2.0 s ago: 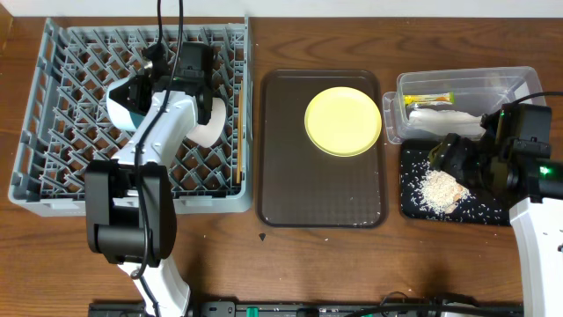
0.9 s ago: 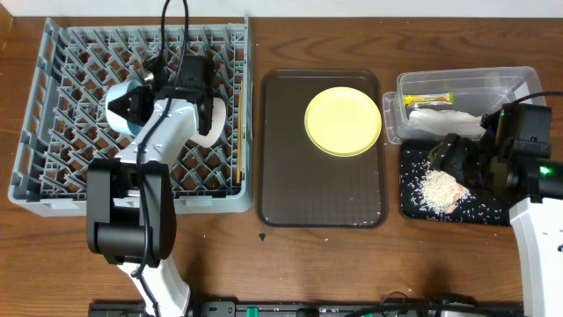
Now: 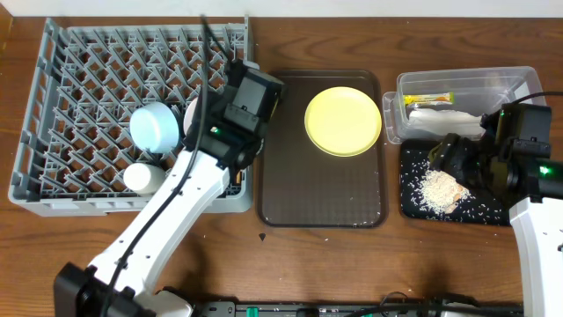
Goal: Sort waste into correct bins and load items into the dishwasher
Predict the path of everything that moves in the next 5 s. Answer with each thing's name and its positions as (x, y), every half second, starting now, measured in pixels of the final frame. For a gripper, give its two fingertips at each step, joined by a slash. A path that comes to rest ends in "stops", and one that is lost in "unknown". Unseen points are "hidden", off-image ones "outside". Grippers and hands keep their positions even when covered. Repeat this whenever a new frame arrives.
light blue bowl: (156, 127) (159, 100) hidden hidden (157, 114) stops
yellow plate: (343, 122) (343, 122) (343, 122) (343, 122) (343, 122) (340, 126) (334, 135) (347, 122) (334, 131) (290, 131) (158, 103)
robot's left gripper: (201, 98)/(229, 105) (165, 136)/(167, 135) (158, 143)/(159, 142) (151, 132)/(161, 128) (239, 115)/(265, 116) (238, 134)/(267, 136) (237, 138)/(266, 140) (246, 134)/(282, 135) (285, 130)/(309, 129) (288, 135)/(291, 135) (127, 106)/(133, 105)
robot's right gripper: (432, 154)/(463, 173) (432, 155)/(463, 174) (432, 155)/(463, 174) (432, 154)/(463, 173) (389, 159)/(418, 166) (343, 150)/(365, 163) (344, 161)/(344, 161) (388, 133)/(388, 133) (367, 130)/(367, 130) (350, 135)/(360, 132) (356, 139)/(371, 136)

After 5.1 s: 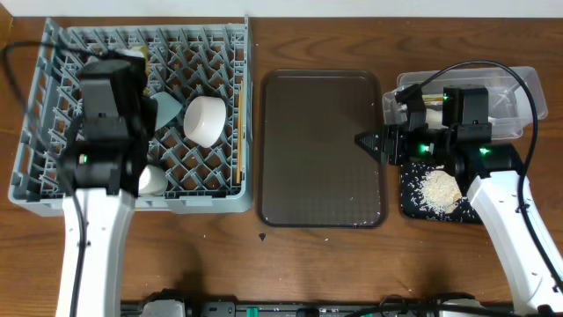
yellow plate: (132, 97) hidden hidden (122, 125) stops
robot's left gripper: (112, 99)/(118, 100) (104, 110)/(109, 112) (97, 109)/(125, 116) (108, 91)/(151, 95) (205, 117)/(251, 131) (208, 118)/(255, 133) (208, 118)/(255, 133) (208, 118)/(255, 133) (208, 118)/(255, 133) (208, 118)/(255, 133) (159, 122)/(210, 126)
robot's right gripper: (357, 138)/(373, 136) (359, 138)/(376, 136) (360, 140)/(378, 138) (360, 142)/(378, 141) (356, 145)/(389, 143) (356, 150)/(389, 149) (390, 162)/(437, 136) (394, 194)/(442, 176) stops

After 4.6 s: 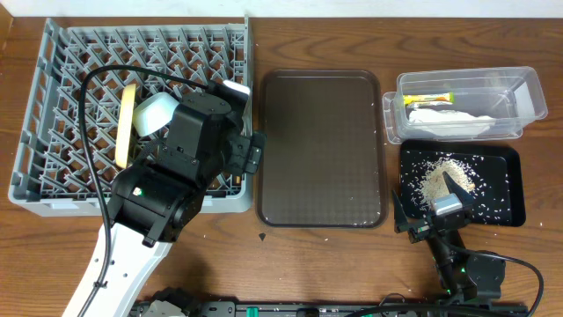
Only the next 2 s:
robot's left gripper: (208, 118)/(255, 133) (136, 127)/(187, 124) (131, 173)/(179, 167) (147, 181)/(190, 175) (151, 183)/(193, 179)

